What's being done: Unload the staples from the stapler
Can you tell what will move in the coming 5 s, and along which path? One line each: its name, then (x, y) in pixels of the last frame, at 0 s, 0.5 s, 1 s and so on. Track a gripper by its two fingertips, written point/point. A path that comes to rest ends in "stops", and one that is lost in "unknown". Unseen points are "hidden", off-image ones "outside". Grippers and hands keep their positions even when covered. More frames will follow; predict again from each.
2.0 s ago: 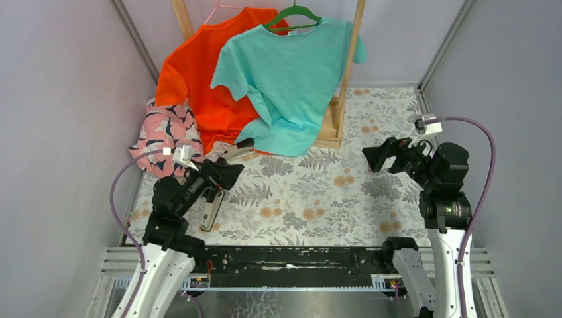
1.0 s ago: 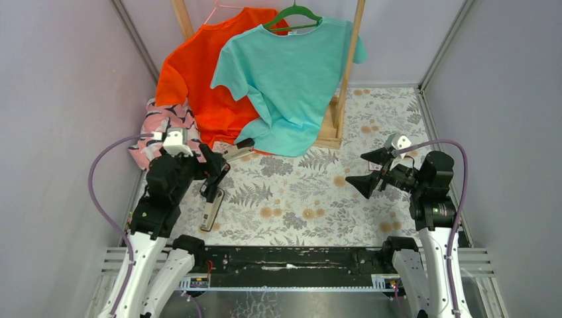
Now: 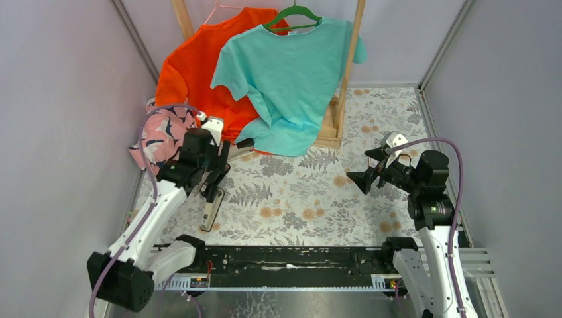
black stapler: (215, 179) (215, 179) (215, 179) (216, 180) (226, 182) (251, 188) (281, 195) (311, 202) stops
robot's left gripper: (199, 154)/(222, 160) (210, 159)/(221, 162) (212, 161)/(225, 165) (216, 167)/(225, 170) (226, 168)/(233, 172) (258, 174)/(263, 180) (303, 187)/(306, 194) (319, 190)/(324, 204) (296, 186)/(309, 207) (304, 184)/(316, 202) (321, 187)/(327, 204)

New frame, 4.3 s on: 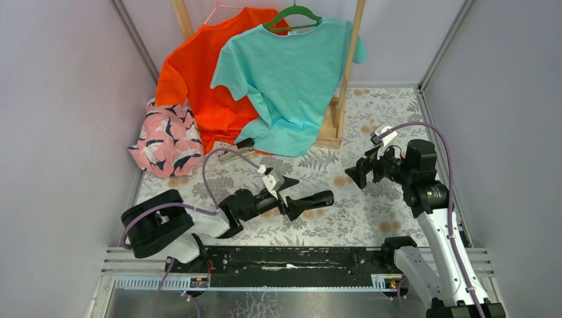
black stapler: (313, 202) (313, 202) (313, 202) (311, 203) (303, 211) (308, 208) (312, 207) (313, 206) (313, 206) (319, 205) (319, 203)
robot's left gripper: (298, 181)/(311, 201) (320, 184)/(327, 201) (323, 189)/(327, 202) (322, 193)/(324, 201) (312, 200)/(314, 208) (314, 196)/(316, 204) (316, 194)/(318, 202) (317, 193)/(319, 202) (317, 193)/(319, 202) (305, 194)/(307, 202) (294, 194)/(297, 203)
robot's right gripper: (345, 170)/(364, 154) (346, 170)/(364, 154) (346, 170)/(365, 154) (345, 174)/(363, 157) (339, 208)/(340, 180) (332, 214)/(330, 189) (326, 215)/(324, 192) (325, 214)/(323, 196) (325, 212)/(323, 201) (332, 210)/(330, 198) (345, 209)/(345, 198)

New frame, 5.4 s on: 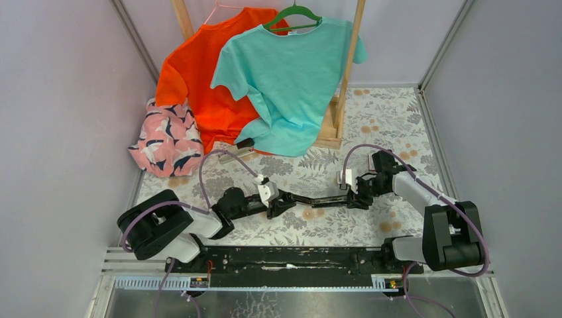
black stapler: (317, 201) (317, 200) (319, 199) (321, 198) (324, 195) (325, 193) (325, 193) (326, 193) (325, 190) (319, 180) (312, 169)
robot's left gripper: (292, 194)/(295, 202) (292, 194)/(295, 201) (291, 194)/(294, 201) (300, 185)/(304, 192) (303, 181)/(306, 188) (308, 179)/(311, 187) (312, 179)/(315, 187) (313, 180)/(316, 188) (307, 183)/(312, 197) (291, 182)/(299, 204) (292, 168)/(301, 188)
robot's right gripper: (348, 207)/(348, 197) (348, 206)/(349, 196) (348, 205)/(348, 195) (343, 208)/(344, 198) (343, 204)/(344, 195) (342, 207)/(344, 190) (328, 196)/(326, 171) (315, 190)/(313, 177) (313, 187)/(312, 179) (314, 168)/(314, 160) (308, 148)/(309, 140)

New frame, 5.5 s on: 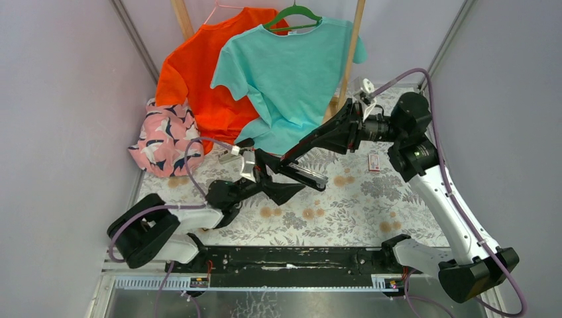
black stapler: (306, 163) (308, 153) (309, 143) (316, 160) (318, 166) (319, 167) (314, 174) (312, 182) (316, 190) stops
robot's left gripper: (296, 161)/(302, 182) (296, 152)/(298, 173) (299, 149)/(300, 170) (285, 158)/(288, 180) (298, 162)/(298, 177) (304, 163)/(304, 172) (306, 168)/(307, 174) (309, 182)/(311, 188) (311, 187)/(312, 193) stops
robot's right gripper: (311, 142)/(311, 134) (317, 122)/(316, 115) (315, 124)/(314, 117) (319, 147)/(317, 140) (319, 152)/(318, 145) (319, 155)/(317, 147) (322, 168)/(321, 144) (336, 192)/(331, 166) (327, 200)/(323, 179) (325, 196)/(322, 181) (324, 193)/(322, 184)

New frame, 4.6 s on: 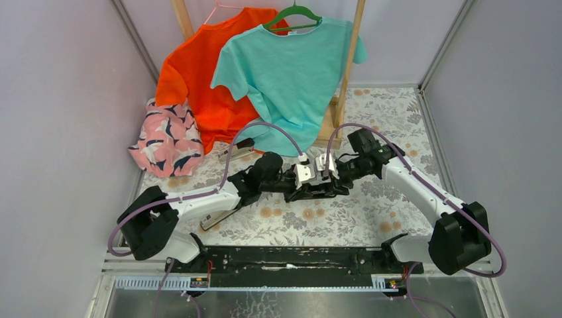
black stapler: (316, 191) (316, 191) (318, 176) (313, 148) (311, 139) (310, 142) (312, 153) (317, 173) (317, 174) (318, 165) (320, 163)
robot's left gripper: (312, 189)/(313, 195) (311, 188)/(313, 194) (278, 164)/(290, 185) (295, 148)/(300, 168) (309, 140)/(313, 157) (316, 141)/(317, 147) (297, 163)/(299, 170) (292, 177)/(296, 185) (292, 182)/(296, 190) (312, 167)/(315, 173) (314, 160)/(318, 170)
robot's right gripper: (325, 195)/(322, 181) (324, 193)/(322, 184) (330, 181)/(331, 174) (324, 146)/(324, 140) (325, 141)/(323, 136) (324, 141)/(322, 136) (329, 152)/(329, 145) (340, 181)/(340, 174) (346, 187)/(346, 180) (331, 169)/(332, 161) (327, 165)/(328, 159)

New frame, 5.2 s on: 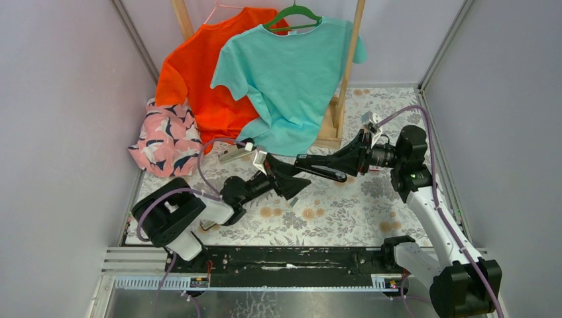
black stapler: (322, 167) (334, 163) (354, 146) (361, 136) (361, 130) stops
beige stapler: (221, 215) hidden hidden hidden hidden hidden hidden (221, 215) (221, 215) (221, 215) (237, 211)
robot's left gripper: (302, 167)/(309, 178) (282, 175)/(291, 187) (268, 173)/(280, 188) (264, 176)/(278, 191) (263, 179)/(276, 193) (266, 182)/(277, 194) (263, 180)/(268, 194) (242, 177)/(239, 199) (230, 180)/(225, 205) stops
robot's right gripper: (328, 164)/(329, 158) (335, 159)/(339, 154) (354, 142)/(360, 138) (362, 131)/(370, 130) (358, 126)/(366, 126) (350, 119)/(368, 116) (317, 153)/(322, 135) (281, 190)/(273, 166) (238, 201)/(229, 180) (232, 215)/(226, 202) (240, 211)/(238, 205)

